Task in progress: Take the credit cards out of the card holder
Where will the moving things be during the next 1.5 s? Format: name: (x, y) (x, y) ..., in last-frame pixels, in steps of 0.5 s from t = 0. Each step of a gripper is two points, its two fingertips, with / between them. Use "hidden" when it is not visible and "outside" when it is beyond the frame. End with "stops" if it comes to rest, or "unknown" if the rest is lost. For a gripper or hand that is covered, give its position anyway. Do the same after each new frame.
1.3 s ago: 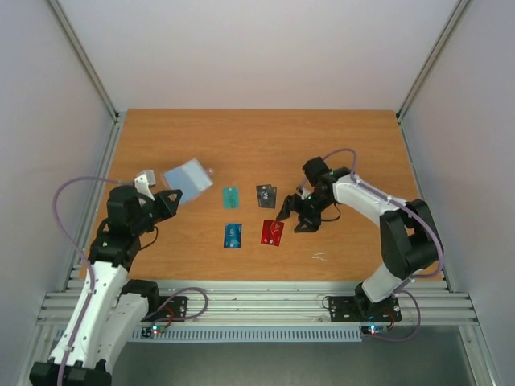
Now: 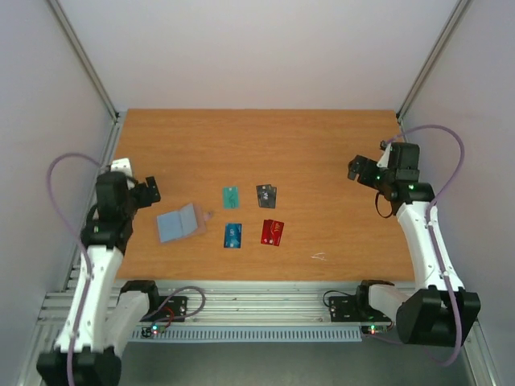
robot's left gripper: (120, 185)/(153, 180) (135, 192)/(165, 189) (145, 184)/(174, 181) (147, 178)/(175, 176)
robot's right gripper: (349, 170)/(379, 168) (349, 189)/(377, 187) (338, 186)/(365, 180) (336, 185)/(363, 177)

